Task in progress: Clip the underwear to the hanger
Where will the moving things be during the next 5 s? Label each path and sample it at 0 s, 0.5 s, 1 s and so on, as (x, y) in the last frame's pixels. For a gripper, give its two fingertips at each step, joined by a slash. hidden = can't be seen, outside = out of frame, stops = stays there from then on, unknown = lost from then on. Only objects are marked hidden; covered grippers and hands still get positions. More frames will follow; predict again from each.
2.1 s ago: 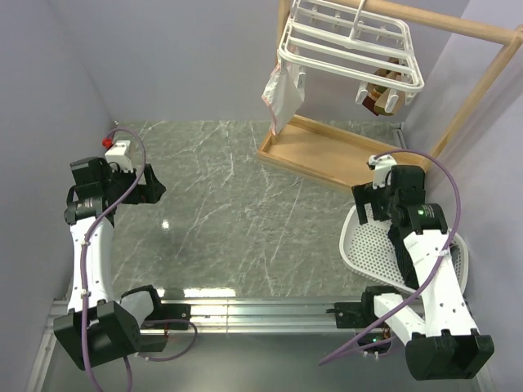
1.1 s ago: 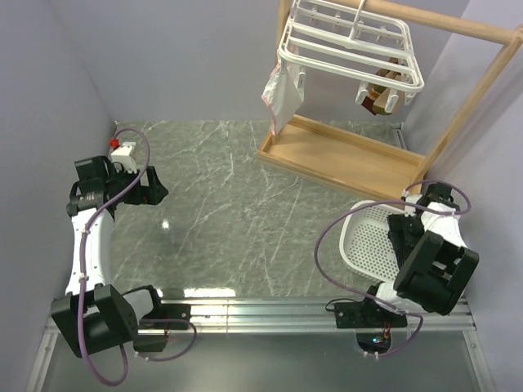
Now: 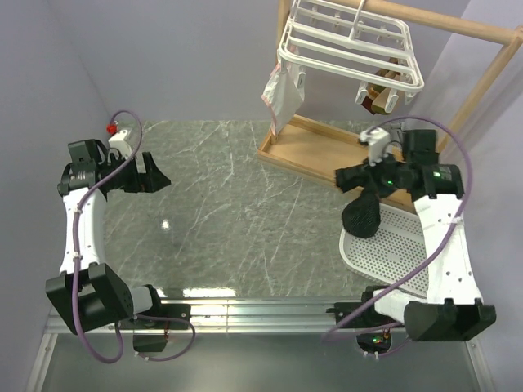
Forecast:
black striped underwear: (361, 214) (295, 219) (248, 230) (244, 265) (244, 265) (244, 265) (243, 262) (241, 249) (240, 233) stops
robot's left gripper: (148, 180)/(169, 181) (150, 177)/(168, 174) (146, 180)/(164, 177) (177, 201)/(193, 207) (213, 214)/(225, 225) (238, 214)/(250, 223) (249, 233)/(255, 237) (221, 198)/(221, 198) (203, 240)/(204, 240) (197, 217)/(207, 225) (200, 224)/(210, 228)
robot's right gripper: (366, 187)/(366, 187) (283, 199)/(283, 199) (244, 247)/(244, 245) (250, 238)/(259, 216) (274, 258)/(287, 246) (278, 253)/(293, 245) (279, 250)/(285, 248) (279, 220)/(279, 220) (286, 241)/(286, 241) (281, 247)/(289, 242) (280, 237)/(289, 237)

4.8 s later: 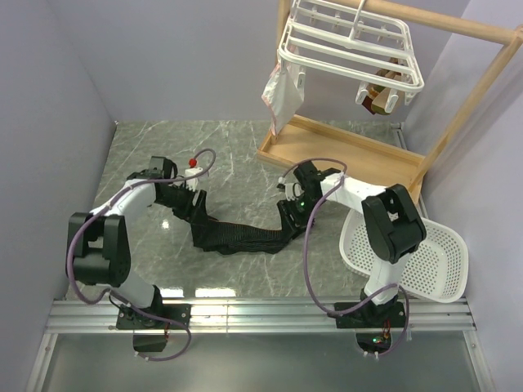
black striped underwear: (239, 237) (239, 236) (236, 213) (240, 198) (221, 190) (201, 177) (220, 239) (219, 260) (221, 258) (213, 229) (209, 222)
robot's left gripper: (199, 219)/(209, 224) (202, 225)/(210, 227) (202, 194)/(202, 194) (194, 166)/(194, 166) (185, 163)/(185, 163) (151, 148)/(151, 148) (214, 258)/(214, 258) (250, 250)/(244, 268) (239, 216)/(237, 230) (207, 184)/(210, 189) (183, 204)/(193, 208)
robot's right gripper: (282, 240)/(291, 238) (282, 237)/(287, 237) (284, 214)/(284, 214) (292, 182)/(292, 182) (273, 180)/(273, 180) (245, 148)/(245, 148) (273, 205)/(285, 189) (292, 205)/(306, 195) (298, 208)/(311, 200) (300, 210)/(313, 202) (277, 222)/(284, 215)

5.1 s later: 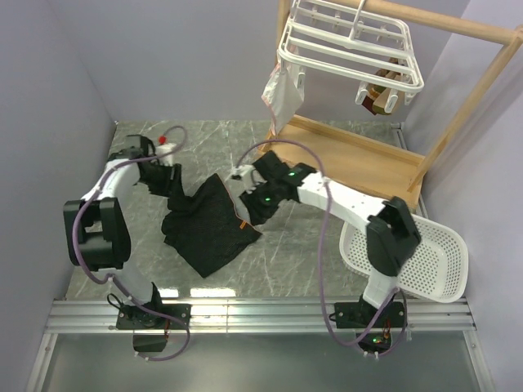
black striped underwear: (209, 225) (211, 226) (226, 224) (234, 225) (241, 228) stops
robot's left gripper: (173, 196)/(185, 198) (166, 196)/(177, 197) (185, 203)/(195, 205) (191, 206)/(200, 208) (201, 220)/(210, 222) (189, 138)/(211, 154) (255, 114)/(274, 140) (281, 91)/(297, 110) (293, 80)/(306, 93) (294, 78)/(305, 88) (297, 81)/(300, 84)
robot's right gripper: (252, 224)/(257, 219) (247, 241)/(250, 237) (279, 219)/(284, 214) (269, 249)/(273, 243) (284, 248)/(290, 239) (312, 189)/(333, 171) (321, 149)/(349, 140) (319, 126)/(341, 118) (311, 112)/(335, 102) (310, 100)/(334, 91) (307, 95)/(331, 86)

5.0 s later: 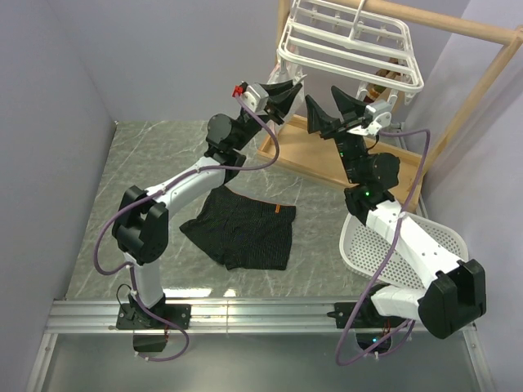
robot's left gripper: (297, 81)/(301, 84) (297, 82)/(301, 86) (289, 76)/(309, 93) (293, 74)/(312, 89) (297, 69)/(311, 79) (300, 73)/(306, 78) (305, 78)/(309, 82) (306, 80)/(310, 84) (303, 79)/(312, 89) (244, 112)/(258, 127) (204, 176)/(222, 180)
robot's right gripper: (308, 95)/(332, 86) (304, 85)/(324, 77) (307, 86)/(328, 78) (312, 87)/(332, 80) (313, 87)/(330, 81) (303, 88)/(321, 79) (298, 79)/(317, 69) (298, 77)/(311, 71) (302, 75)/(306, 73) stops

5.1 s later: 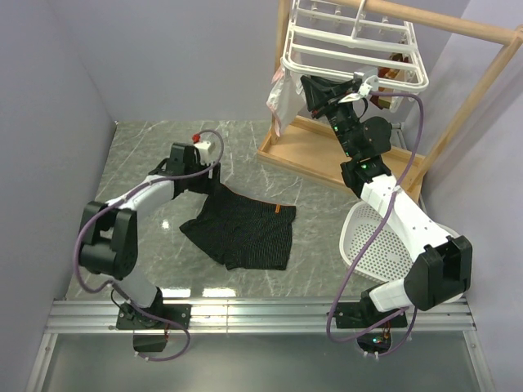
black striped underwear: (243, 229) (243, 229) (241, 228) (258, 206) (282, 171) (292, 153) (290, 143) (291, 141) stops
robot's left gripper: (202, 185)/(220, 189) (205, 193)/(223, 197) (224, 190)/(225, 190) (253, 160)/(253, 160) (281, 134)/(281, 134) (298, 114)/(298, 114) (294, 109)/(294, 109) (294, 105)/(294, 105) (294, 103)/(294, 103) (296, 102)/(296, 102) (298, 100)/(298, 100)

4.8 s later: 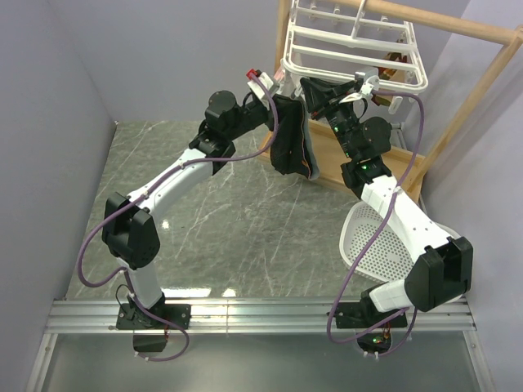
black striped underwear: (293, 138) (294, 138) (296, 137) (295, 135) (295, 134) (296, 131) (296, 128) (296, 129) (295, 133) (295, 137) (297, 149)
robot's left gripper: (297, 102)/(297, 102) (299, 99)/(299, 99) (300, 99)/(300, 99) (299, 97)/(299, 97) (299, 96)/(299, 96) (300, 94)/(300, 94) (300, 88)/(300, 88) (300, 88)/(300, 88) (299, 93)/(299, 93) (294, 95)/(300, 103) (278, 114)/(290, 130)
robot's right gripper: (303, 78)/(307, 76) (303, 77)/(307, 76) (302, 77)/(306, 76) (302, 77)/(306, 76) (303, 76)/(307, 75) (299, 78)/(310, 74) (295, 81)/(315, 73) (294, 86)/(319, 77) (296, 101)/(322, 90) (311, 114)/(338, 101) (334, 134)/(360, 123)

